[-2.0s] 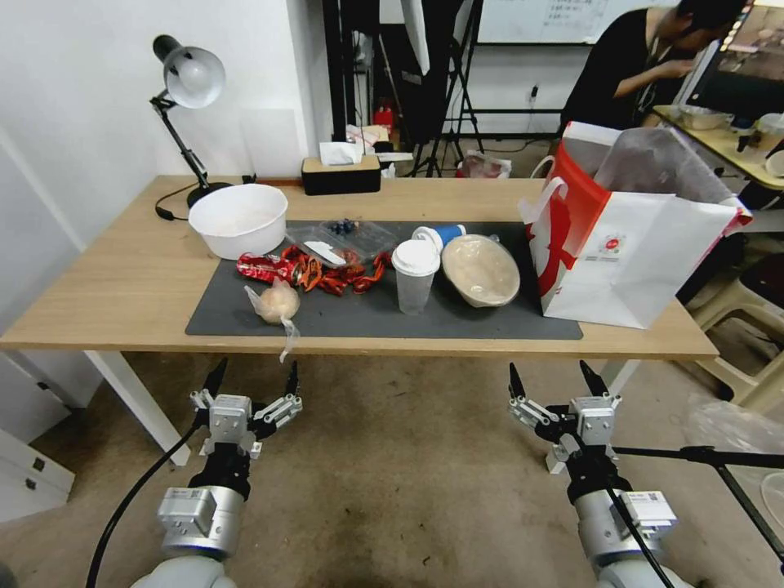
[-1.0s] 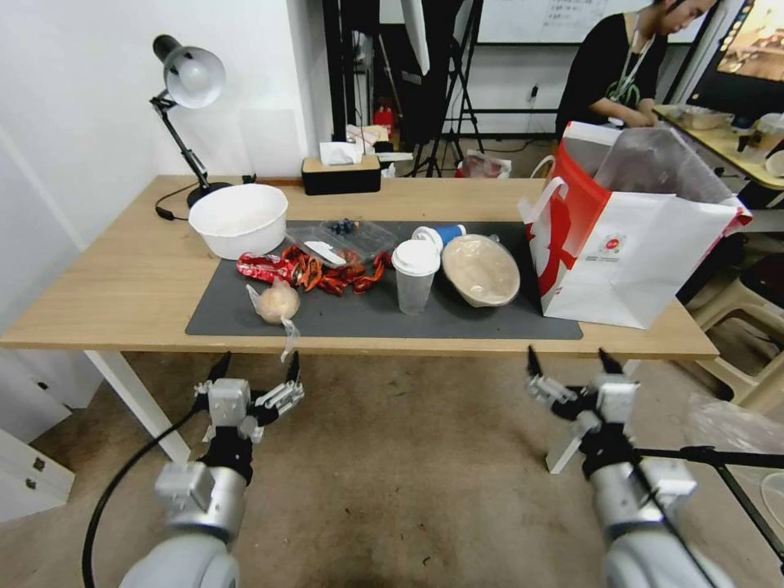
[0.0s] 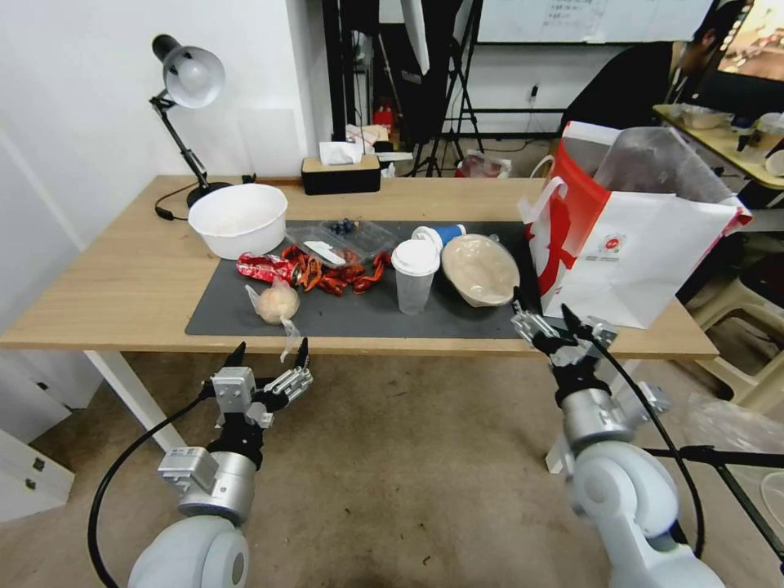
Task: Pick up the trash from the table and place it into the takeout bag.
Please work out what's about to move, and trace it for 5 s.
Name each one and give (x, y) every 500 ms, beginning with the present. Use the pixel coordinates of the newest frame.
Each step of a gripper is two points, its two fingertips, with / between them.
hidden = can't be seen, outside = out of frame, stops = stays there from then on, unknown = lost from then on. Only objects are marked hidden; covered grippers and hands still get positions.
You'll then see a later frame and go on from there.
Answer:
beige paper bowl: (480, 271) (480, 271) (480, 271) (474, 269) (488, 241) (625, 156) (710, 115) hidden hidden hidden hidden
robot's right gripper: (569, 305)/(521, 290) (528, 302)/(494, 278) (516, 299)/(494, 278) (506, 294)/(500, 289) (522, 268)/(522, 268) (649, 154)/(649, 154) (773, 138)/(770, 137) (775, 141)/(729, 129) (641, 206)/(579, 200) (599, 309)/(537, 308) (583, 326)/(523, 324)

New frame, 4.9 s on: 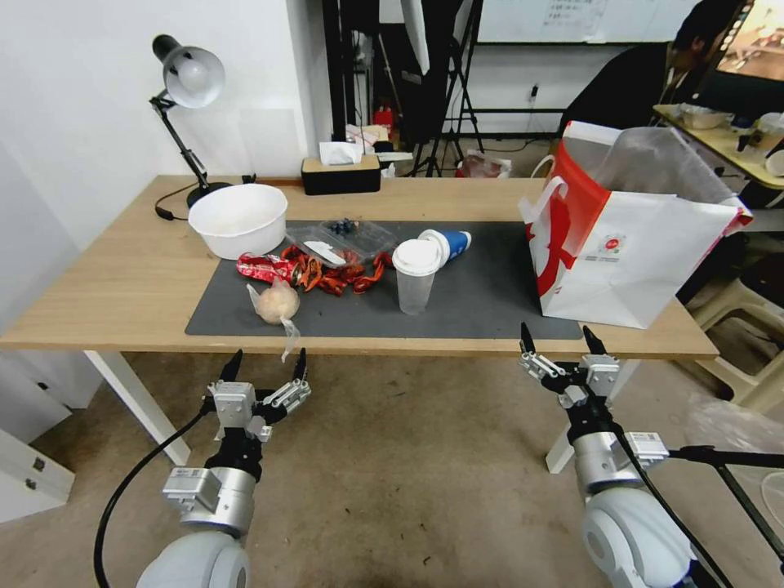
clear plastic cup with white lid: (415, 274) (415, 274) (415, 274) (415, 274) (413, 273) (441, 234) (522, 172) (615, 157) (673, 147) hidden hidden
robot's right gripper: (584, 327)/(524, 325) (543, 301)/(489, 304) (475, 285)/(429, 295) (443, 288)/(401, 298) (417, 281)/(389, 288) (419, 270)/(401, 274) (547, 134)/(524, 131) (665, 145)/(640, 137) (678, 172)/(635, 156) (691, 175)/(633, 151) (669, 121)/(615, 97)

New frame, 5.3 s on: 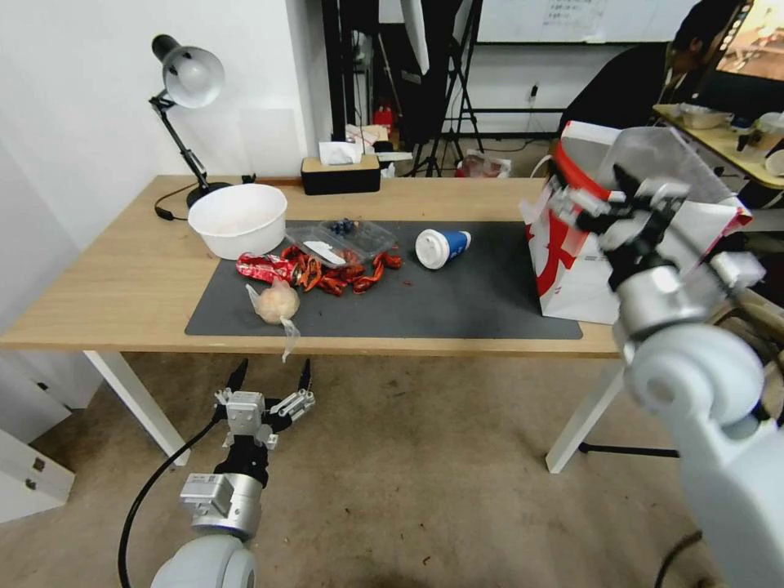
robot's right gripper: (615, 168)/(551, 165) (589, 285)/(521, 291) (586, 350)/(522, 349) (576, 342)/(514, 340) (554, 300)/(494, 299) (513, 267)/(460, 266) (480, 248)/(431, 247) (470, 242)/(423, 244) (464, 248)/(421, 250) (456, 247)/(423, 249) (449, 248)/(429, 250)

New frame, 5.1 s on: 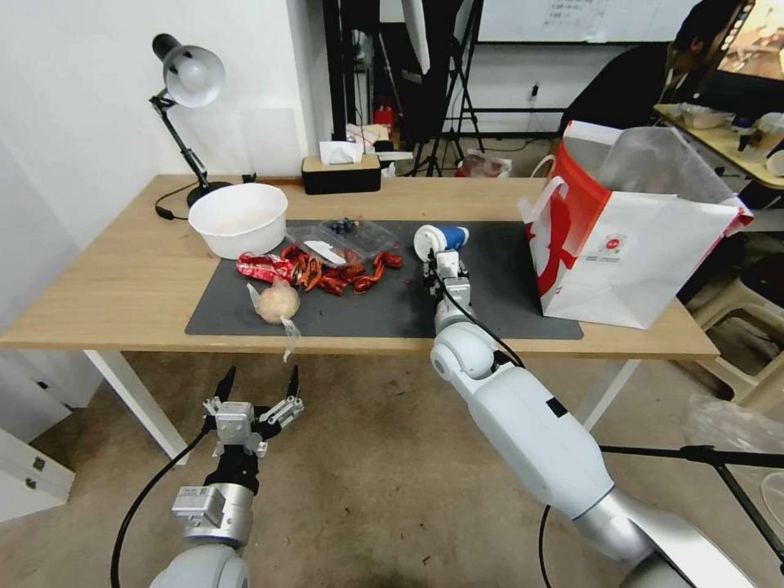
blue paper cup with white lid: (440, 241) (482, 187) (524, 132) (586, 137) (631, 163) hidden hidden hidden hidden hidden hidden
robot's left gripper: (237, 369)/(297, 368) (237, 371)/(296, 370) (237, 371)/(296, 371) (241, 372)/(300, 372) (241, 372)/(301, 372) (241, 371)/(301, 372) (240, 370)/(299, 370) (239, 368)/(299, 368) (239, 362)/(299, 362) (236, 312)/(295, 318) (264, 282)/(315, 300)
robot's right gripper: (445, 249)/(432, 250) (443, 247)/(436, 248) (480, 170)/(471, 170) (626, 132)/(615, 132) (667, 145)/(626, 142) (585, 152)/(525, 149) (565, 261)/(500, 270) (586, 336)/(524, 333) (587, 343)/(525, 338) (581, 339)/(519, 336) (577, 339)/(515, 335)

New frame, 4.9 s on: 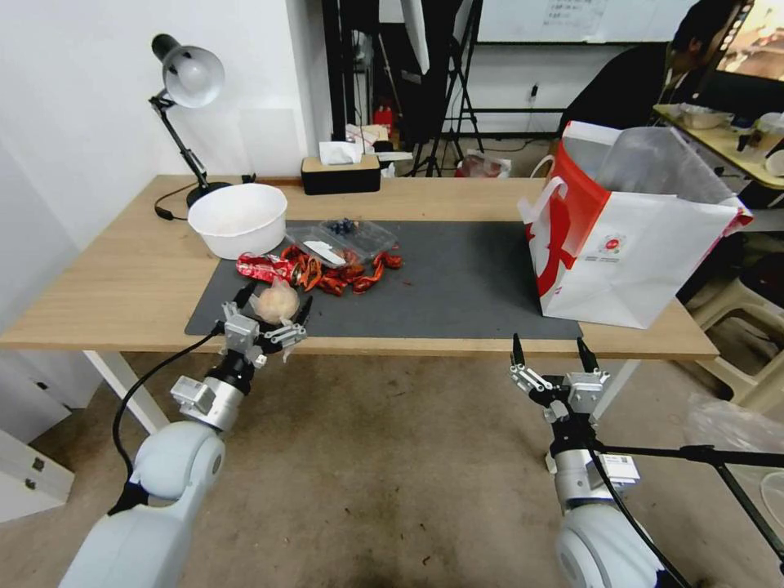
bun in plastic wrap: (277, 305) (277, 305) (278, 305) (277, 304) (277, 298) (292, 270) (344, 220) (421, 175) (499, 130) (560, 114) (630, 132)
robot's left gripper: (258, 281)/(310, 298) (263, 278)/(308, 302) (269, 289)/(306, 311) (273, 297)/(296, 312) (277, 303)/(285, 309) (289, 268)/(291, 269) (348, 225)/(350, 227) (401, 181)/(403, 182) (499, 136)/(500, 137) (564, 115)/(566, 117) (637, 132)/(638, 134)

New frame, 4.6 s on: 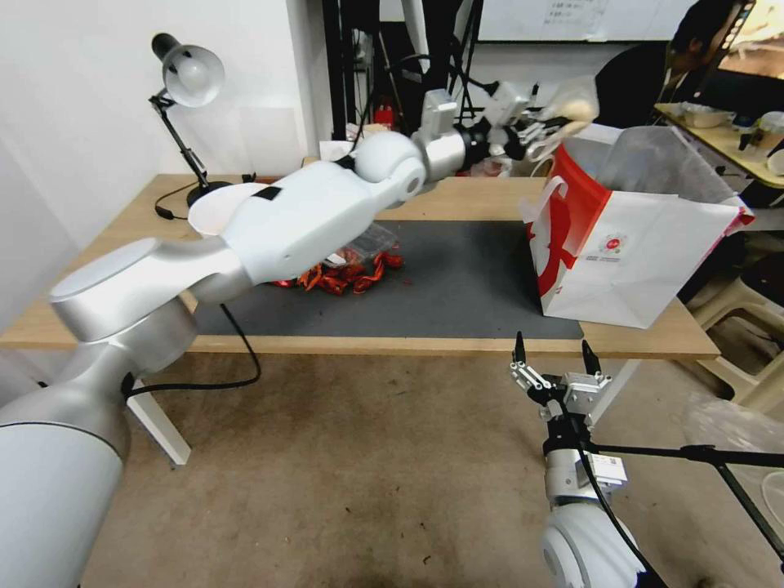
bun in plastic wrap: (572, 111) (644, 137) (633, 146) hidden hidden hidden hidden hidden hidden hidden hidden
robot's left gripper: (578, 114)/(580, 115) (645, 141)/(646, 142) (629, 142)/(642, 159) (626, 120)/(659, 162) (527, 75)/(579, 94) (423, 122)/(468, 131) (357, 146)/(400, 152) (291, 176)/(335, 181) (253, 209)/(302, 218) (215, 273)/(268, 280) (197, 302)/(252, 305)

